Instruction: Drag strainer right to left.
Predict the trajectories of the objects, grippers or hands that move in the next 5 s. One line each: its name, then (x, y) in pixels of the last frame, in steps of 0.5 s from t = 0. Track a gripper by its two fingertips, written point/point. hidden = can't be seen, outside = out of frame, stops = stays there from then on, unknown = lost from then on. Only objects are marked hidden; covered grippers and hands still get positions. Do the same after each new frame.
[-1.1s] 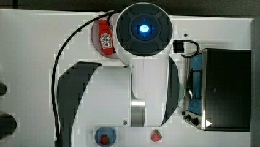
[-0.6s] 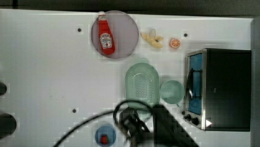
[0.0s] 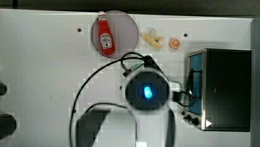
green oval strainer: (142, 88) (142, 88) (142, 88) (140, 88) (130, 89) (116, 89) (98, 88) (85, 92) (74, 94) (65, 93) (59, 91)
gripper: (147, 102)/(132, 80) (138, 101)/(132, 84) (135, 94)/(132, 77) (130, 98)/(128, 82) (117, 100)/(114, 83) (103, 101)/(103, 85) (84, 94)/(84, 78) (73, 102)/(73, 86) (63, 102)/(63, 86) (53, 100)/(54, 84) (48, 98)/(49, 82)

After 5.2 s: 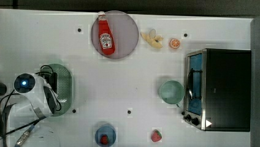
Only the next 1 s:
gripper: (48, 99)/(49, 82) (56, 101)/(51, 84) (92, 60)/(75, 36)

